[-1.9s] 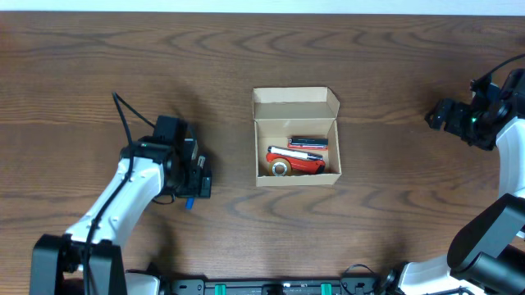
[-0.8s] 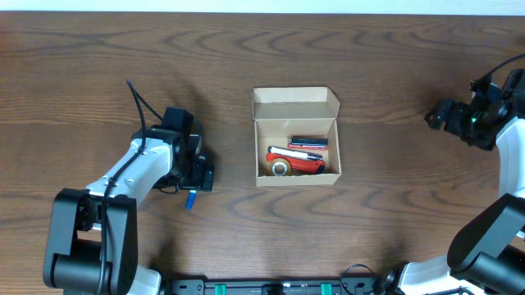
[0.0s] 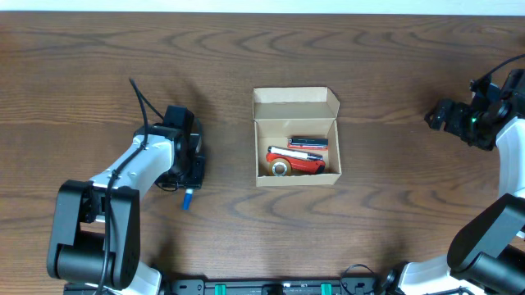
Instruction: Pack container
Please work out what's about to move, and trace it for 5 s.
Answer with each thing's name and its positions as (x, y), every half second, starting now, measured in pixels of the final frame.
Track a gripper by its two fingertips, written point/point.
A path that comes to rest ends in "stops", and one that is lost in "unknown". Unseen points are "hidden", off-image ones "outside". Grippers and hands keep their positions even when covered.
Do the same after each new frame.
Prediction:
blue-capped white marker: (191, 184) (196, 180) (220, 107) hidden hidden (284, 152) (281, 150) stops
robot's left gripper: (187, 182)/(201, 184) (199, 181)/(200, 181) (238, 103)/(239, 104) (308, 150)/(308, 151) (299, 154)/(299, 155) (287, 147)/(287, 159) (281, 120)/(288, 156) (141, 25)/(187, 42) (104, 69)/(152, 74) (129, 119)/(170, 122) (177, 122)/(204, 120)
robot's right gripper: (429, 117)/(465, 132) (429, 117)/(465, 132) (443, 117)/(478, 135) (450, 119)/(485, 139) (450, 120)/(484, 140) (450, 120)/(484, 140) (447, 114)/(480, 133) (426, 63)/(469, 60) (426, 86)/(461, 85) (424, 110)/(436, 114) (390, 128)/(390, 128)

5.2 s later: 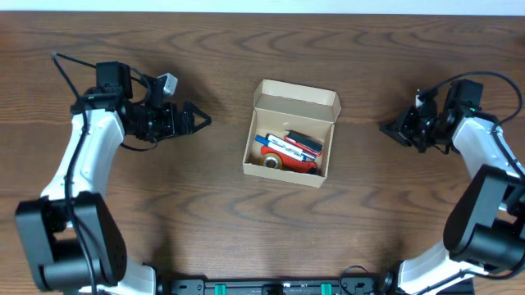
cardboard box with hinged lid: (291, 134) (291, 134) (291, 134) (291, 134) (291, 134) (290, 133) (291, 127) (292, 120) (295, 115) (294, 115) (291, 121)
robot's left gripper: (186, 124)/(210, 120) (198, 123)/(218, 116) (211, 115)/(216, 111) (220, 106)/(220, 106) (236, 103)/(236, 103) (251, 110)/(251, 110) (260, 101)/(260, 100) (261, 103)/(261, 103) (258, 89)/(258, 89) (257, 83)/(257, 83) (254, 85)/(254, 85)
robot's right gripper: (382, 128)/(382, 128) (367, 122)/(367, 122) (364, 116)/(364, 116) (354, 115)/(354, 115) (338, 116)/(338, 116) (330, 109)/(330, 109) (323, 107)/(323, 107) (322, 104)/(322, 104) (322, 96)/(322, 96) (323, 85)/(323, 85) (320, 80)/(320, 80)

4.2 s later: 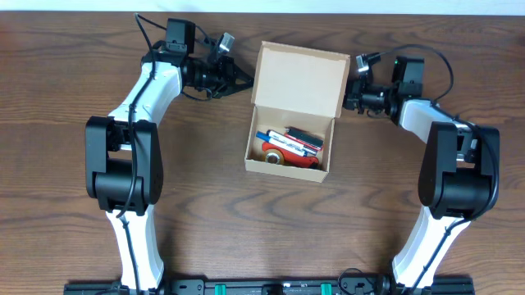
blue-capped white marker: (281, 144) (279, 145) (277, 145) (275, 146) (271, 147) hidden hidden hidden hidden hidden hidden
cardboard box with hinged lid: (296, 112) (293, 118) (290, 123) (286, 130) (283, 143) stops
robot's left gripper: (258, 82)/(258, 82) (256, 87)/(256, 87) (252, 84)/(252, 84) (248, 80)/(249, 80) (249, 86)/(249, 86) (209, 88)/(220, 89) (128, 91)/(154, 90) (133, 90)/(160, 90) (144, 92)/(171, 92) (147, 92)/(173, 93) (151, 87)/(186, 91)
robot's right gripper: (323, 88)/(323, 88) (320, 89)/(320, 89) (322, 86)/(322, 86) (317, 90)/(317, 90) (315, 95)/(315, 95) (333, 106)/(333, 106) (296, 98)/(296, 98) (290, 140)/(290, 140) (297, 157)/(297, 157) (296, 163)/(296, 163) (295, 139)/(316, 137)

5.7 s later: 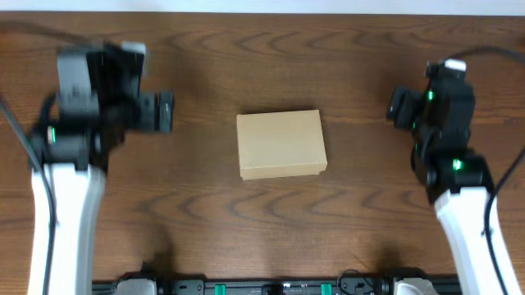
robot's left gripper: (128, 94)/(173, 103) (114, 166)/(160, 163) (108, 158)/(155, 156) (118, 161)/(164, 163) (127, 187)/(171, 188) (132, 206)/(174, 207) stops
robot's right gripper: (399, 94)/(442, 103) (388, 143)/(434, 152) (406, 144)/(451, 159) (386, 148)/(430, 159) (385, 149)/(429, 159) (384, 150)/(428, 159) (383, 133)/(429, 139) (382, 148)/(436, 143) (364, 160)/(412, 152) (356, 169)/(400, 162) (356, 169)/(400, 162)

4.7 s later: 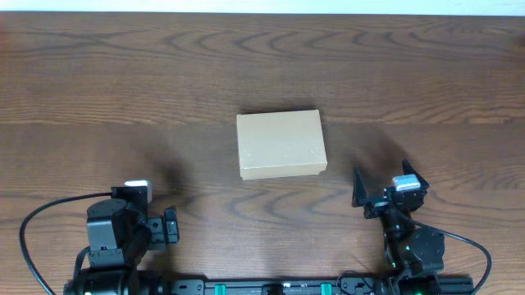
robot's left gripper: (132, 206)/(174, 207) (132, 206)/(174, 207) (132, 206)/(174, 207) (123, 164)/(169, 169) (114, 152)/(164, 157) (125, 155)/(172, 161) (133, 164)/(176, 167) stops

